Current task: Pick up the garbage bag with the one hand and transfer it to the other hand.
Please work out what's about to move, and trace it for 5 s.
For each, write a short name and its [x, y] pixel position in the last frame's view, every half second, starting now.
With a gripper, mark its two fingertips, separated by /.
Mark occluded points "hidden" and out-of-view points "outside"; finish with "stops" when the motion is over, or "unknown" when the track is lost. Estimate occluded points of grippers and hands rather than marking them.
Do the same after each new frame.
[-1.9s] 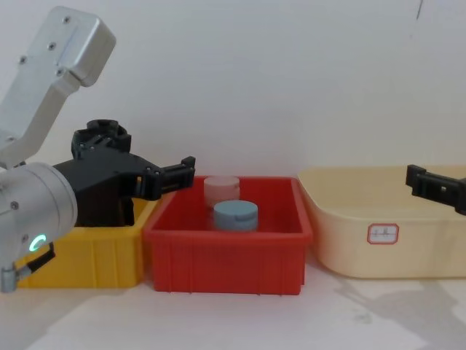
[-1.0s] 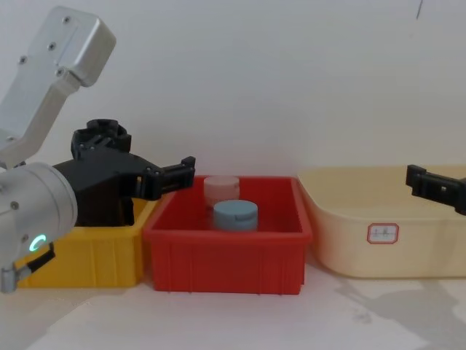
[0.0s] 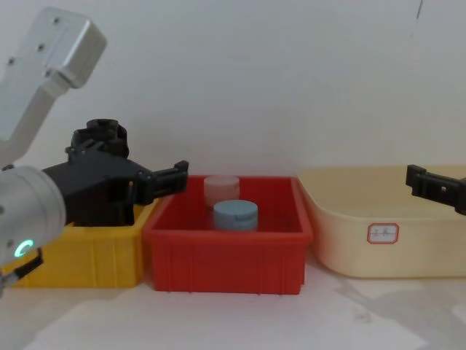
black garbage bag roll: [98, 193] [98, 193] [98, 193] [98, 193] [102, 193] [109, 193] [112, 193] [120, 193] [125, 177] [157, 128] [193, 75]
robot's left gripper: [128, 144]/[189, 167] [76, 162]/[140, 180] [34, 169]/[98, 179] [39, 164]/[99, 173] [54, 163]/[110, 174] [91, 159]/[142, 172] [117, 159]/[165, 172] [134, 161]/[162, 169] [141, 148]/[164, 155] [153, 64]/[174, 69] [197, 2]/[217, 3]

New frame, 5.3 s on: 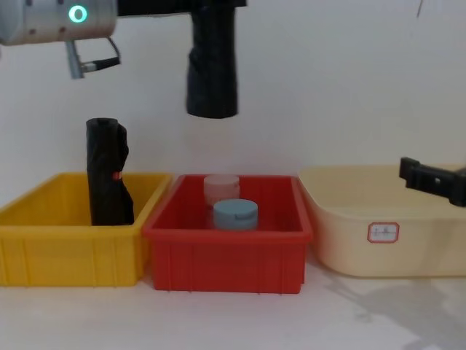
black garbage bag roll: [213, 46] [268, 63] [300, 71] [317, 73] [329, 74] [328, 74] [325, 73] [326, 74] [330, 74] [335, 73] [339, 72]
robot's left gripper: outside [289, 18]/[309, 11] [318, 25]/[338, 17] [336, 24]/[356, 15] [350, 23]/[370, 13] [355, 22]/[375, 12] [356, 21]/[376, 11] [354, 24]/[384, 9] [345, 27]/[391, 4] [345, 27]/[391, 4] [334, 31]/[380, 9]
robot's right gripper: [402, 160]/outside [345, 109]/[406, 90] [305, 100]/[362, 76] [296, 104]/[351, 81] [281, 91]/[337, 75] [280, 79]/[321, 71] [284, 75]/[314, 69] [285, 75]/[315, 70] [293, 77]/[322, 72] [297, 79]/[325, 73] [302, 71]/[330, 66]

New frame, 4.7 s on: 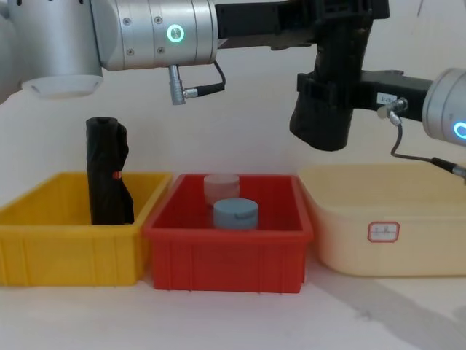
black garbage bag roll: [337, 73] [341, 72] [349, 85] [364, 127] [378, 168] [412, 213] [424, 230] stops
robot's left gripper: [345, 27]/[391, 4] [319, 35]/[366, 15] [277, 46]/[323, 27] [258, 56]/[304, 33] [247, 63]/[293, 38] [244, 65]/[290, 39] [244, 65]/[289, 39] [243, 66]/[288, 40] [238, 65]/[284, 40] [198, 60]/[247, 41] [161, 57]/[213, 41]
robot's right gripper: [299, 75]/[327, 70] [305, 74]/[332, 69] [316, 91]/[343, 85] [332, 101]/[358, 95] [337, 103]/[375, 94] [335, 104]/[384, 94] [320, 85]/[368, 73] [278, 91]/[323, 76] [213, 119]/[260, 103] [189, 127]/[238, 113] [196, 138]/[244, 124]

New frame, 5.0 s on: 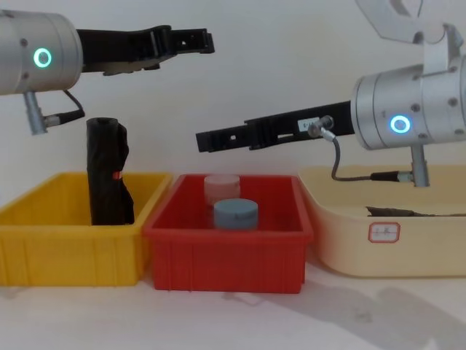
blue-lidded toothpick jar: [235, 236] [235, 236] [235, 236] [235, 236] [235, 236] [235, 236] [237, 235] [240, 234] [240, 233] [244, 222] [258, 175]
robot's left gripper: [161, 57]/[213, 41] [145, 59]/[198, 44] [140, 59]/[193, 45] stops
robot's right gripper: [196, 138]/[244, 124] [202, 157]/[248, 140] [206, 172]/[247, 148] [201, 170]/[241, 147] [197, 177]/[236, 155] [199, 193]/[235, 169] [216, 207]/[249, 182] [221, 219]/[253, 194] [220, 219]/[248, 197] [223, 218]/[244, 201] [229, 179]/[252, 165]

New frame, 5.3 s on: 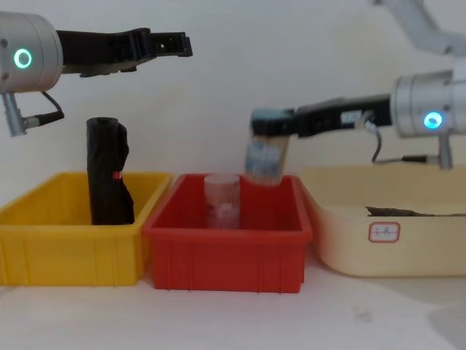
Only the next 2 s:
blue-lidded toothpick jar: [267, 147] [323, 144] [349, 190] [350, 210] [350, 210]
robot's right gripper: [250, 125]/[274, 114] [310, 72]/[337, 65] [340, 73]/[381, 62] [287, 88]/[331, 78] [223, 115]/[271, 104]

